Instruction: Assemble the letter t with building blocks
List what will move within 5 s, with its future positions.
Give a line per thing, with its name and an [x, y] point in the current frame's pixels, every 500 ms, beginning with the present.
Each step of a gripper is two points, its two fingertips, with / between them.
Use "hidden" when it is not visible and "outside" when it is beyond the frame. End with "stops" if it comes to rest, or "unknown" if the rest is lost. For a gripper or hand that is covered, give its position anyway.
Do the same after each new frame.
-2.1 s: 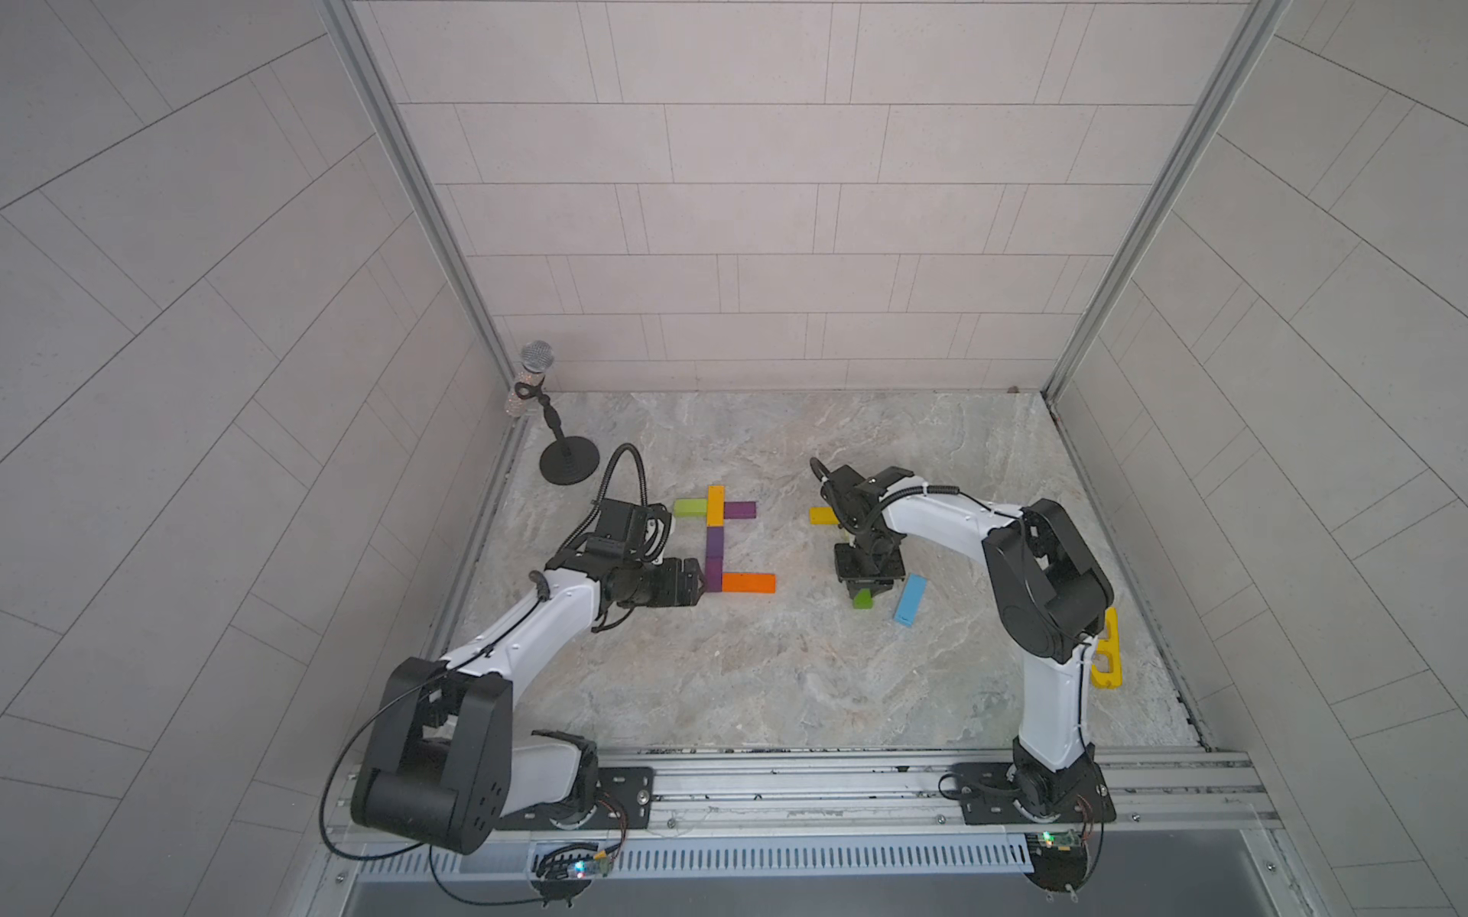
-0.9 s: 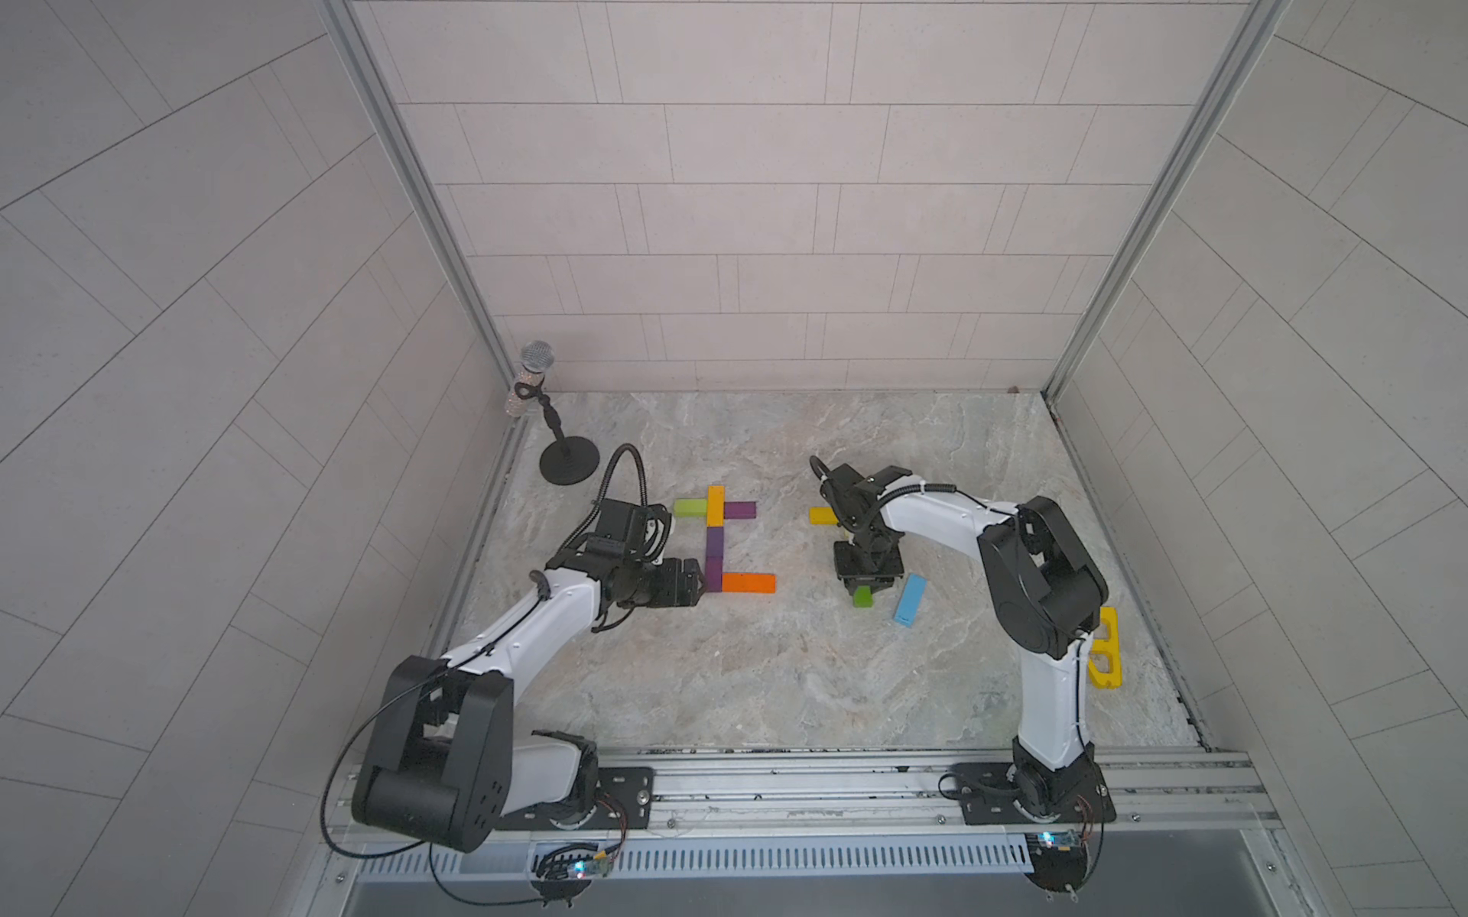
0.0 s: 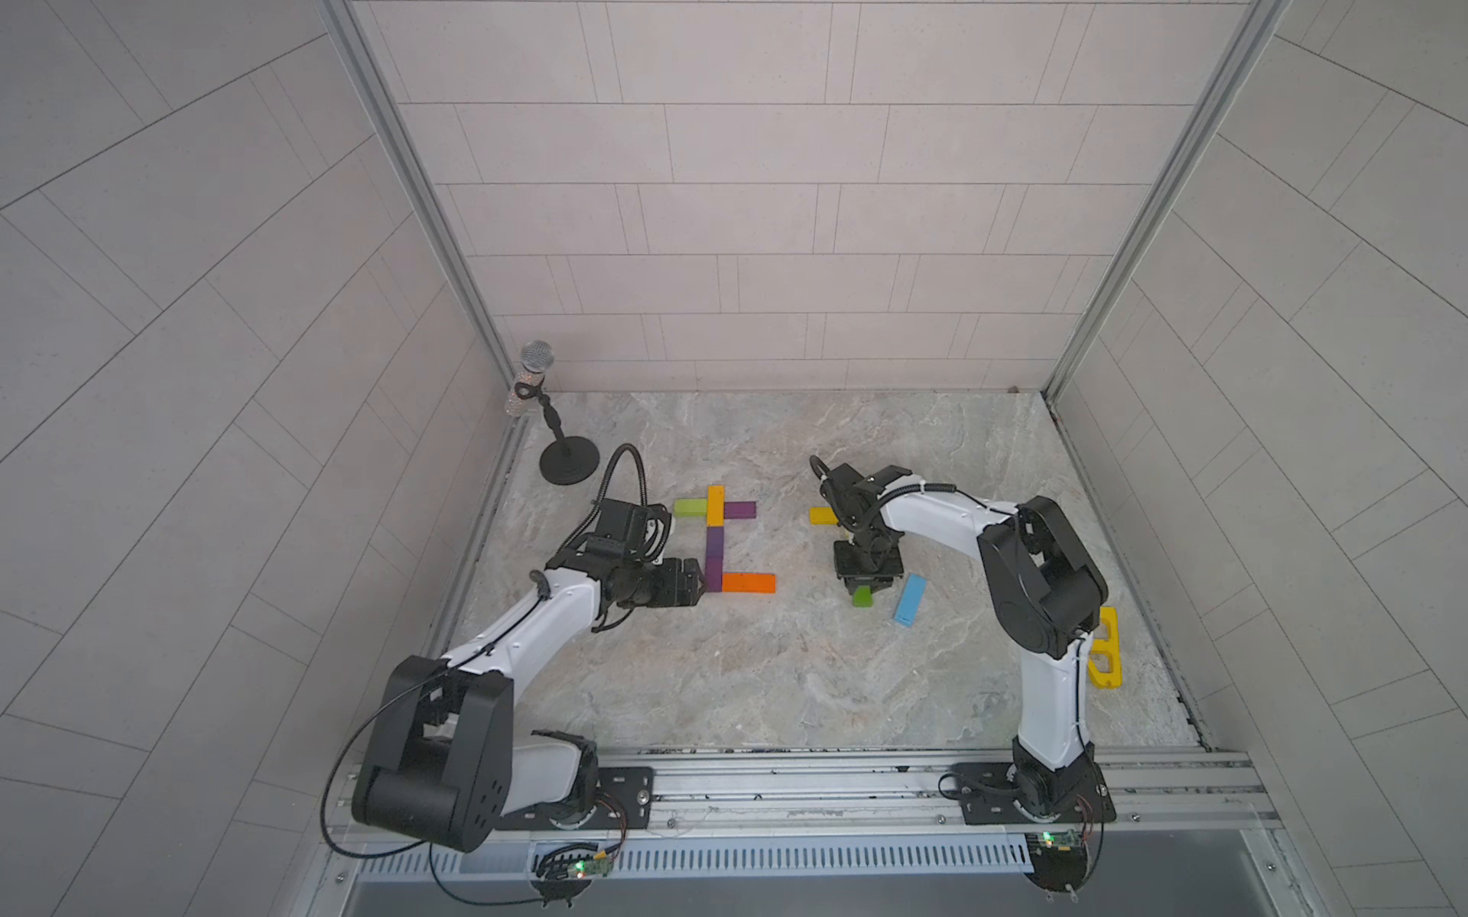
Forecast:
right gripper: [846, 585]/[874, 582] [846, 582]/[874, 580] [846, 582]/[874, 580] [846, 579]/[874, 577] [846, 575]/[874, 573] [845, 575]/[875, 573] [835, 573]/[883, 573] [833, 543]/[881, 541] [897, 557]/[943, 566] [890, 535]/[936, 542] [891, 532]/[937, 539]

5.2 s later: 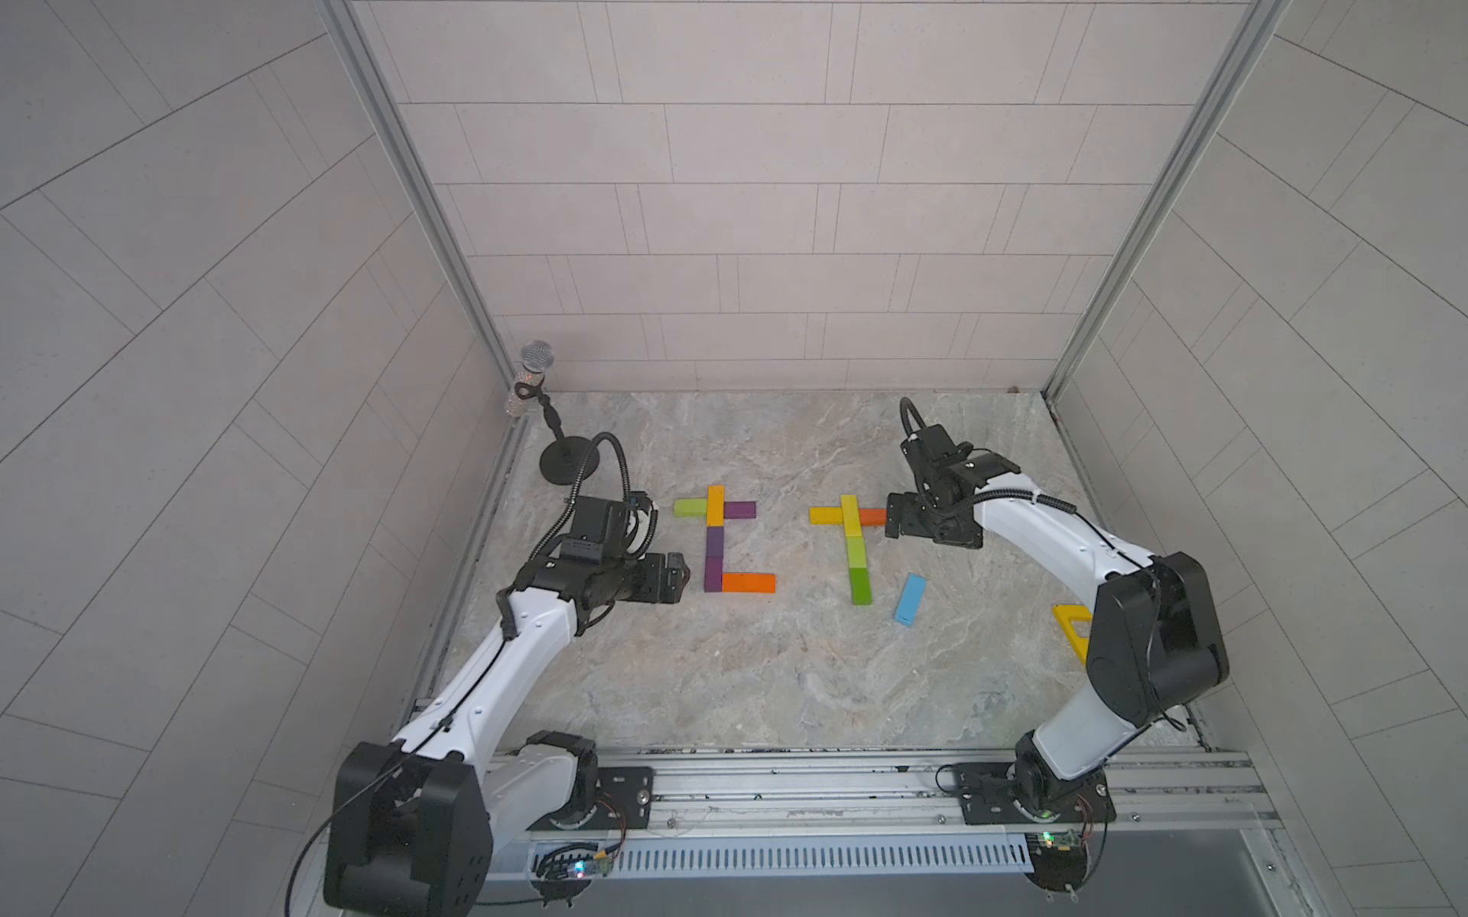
left gripper: [686, 569]/[681, 594] [651, 541]/[647, 571] [657, 538]/[651, 568] [663, 534]/[655, 566] [669, 531]/[660, 563] [674, 528]/[663, 560] [675, 536]/[664, 566] stops
right gripper: [892, 534]/[938, 541] [892, 530]/[938, 536] [905, 536]/[951, 545] [920, 543]/[964, 553] [923, 563]/[967, 573] [905, 603]/[951, 610] [901, 605]/[947, 611] [897, 602]/[942, 607] [898, 596]/[934, 601] [901, 590]/[929, 594] [916, 574]/[939, 579]

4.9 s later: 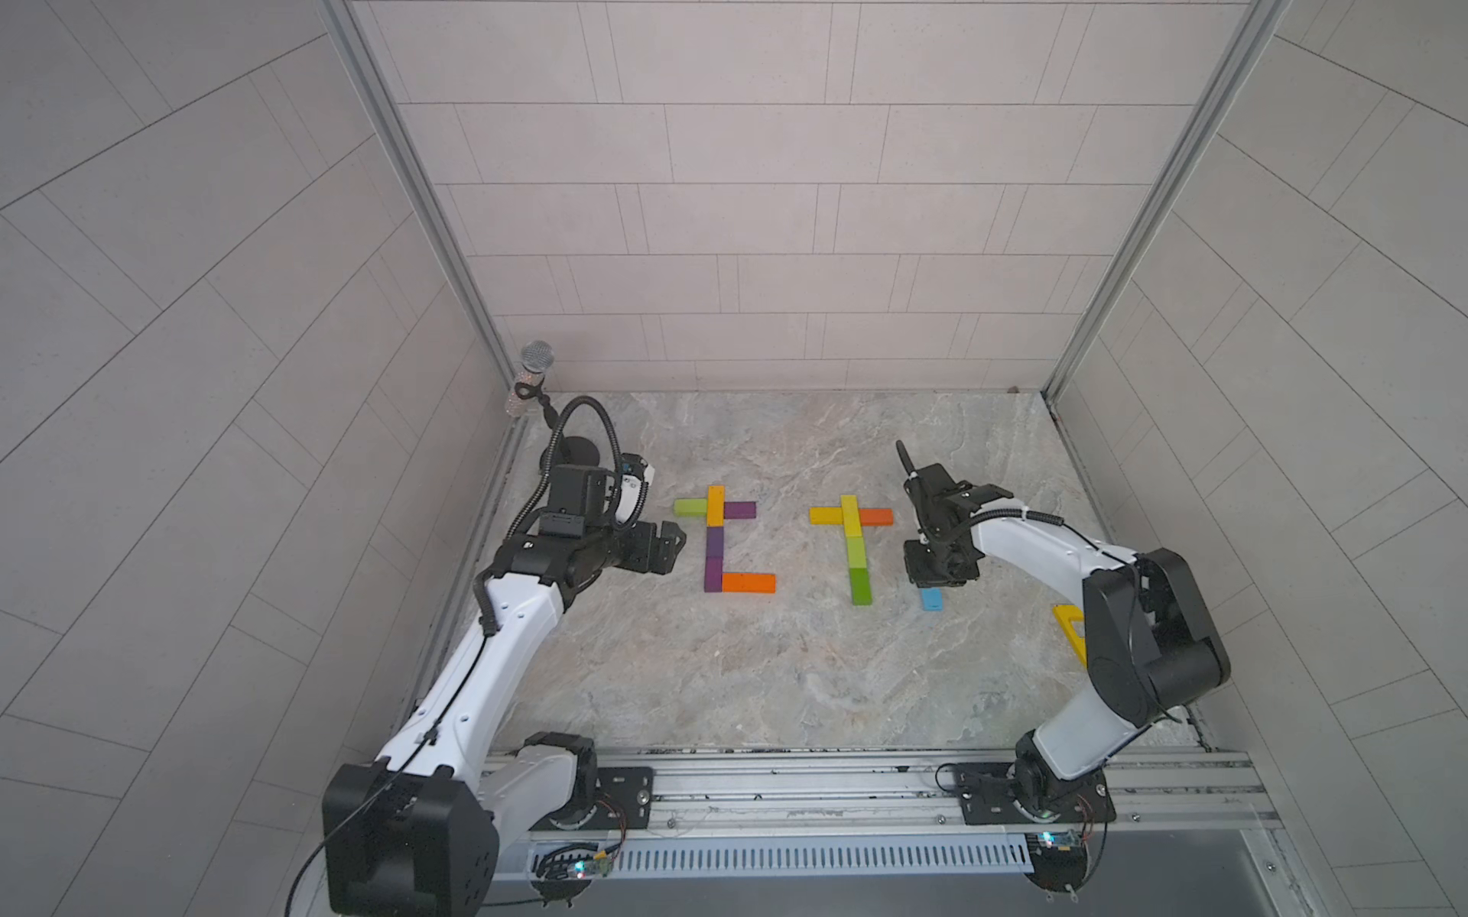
light blue block: [929, 587] [915, 557] [901, 574] [899, 584] [904, 598] stops
right gripper: [915, 578]/[943, 580] [924, 550]/[911, 571] [909, 562]/[904, 585] [906, 571]/[903, 594] [911, 585]/[908, 608] stops

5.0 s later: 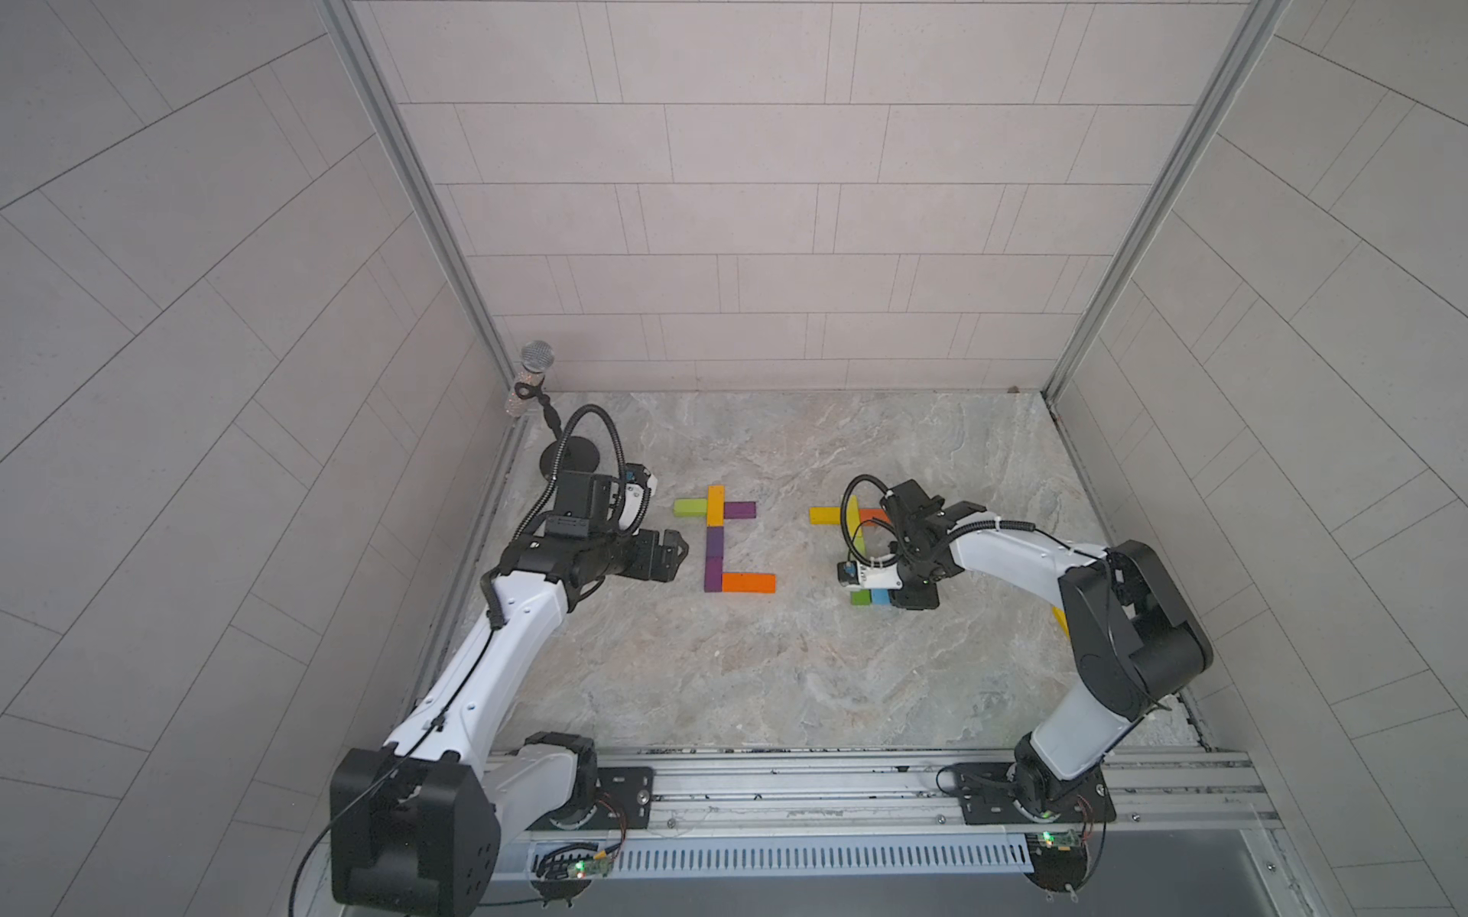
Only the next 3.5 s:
left gripper: [686, 543]/[674, 573] [686, 543]/[674, 573] [686, 543]/[674, 573] [680, 543]/[670, 572] [671, 541]/[662, 571] [661, 545]/[654, 574] [651, 549]/[647, 578] [640, 554]/[639, 582]
right gripper: [904, 585]/[904, 608] [903, 582]/[902, 614] [902, 579]/[900, 621] [918, 553]/[922, 595] [944, 513]/[960, 548] [949, 510]/[962, 543] [948, 517]/[954, 548] [947, 524]/[947, 554]

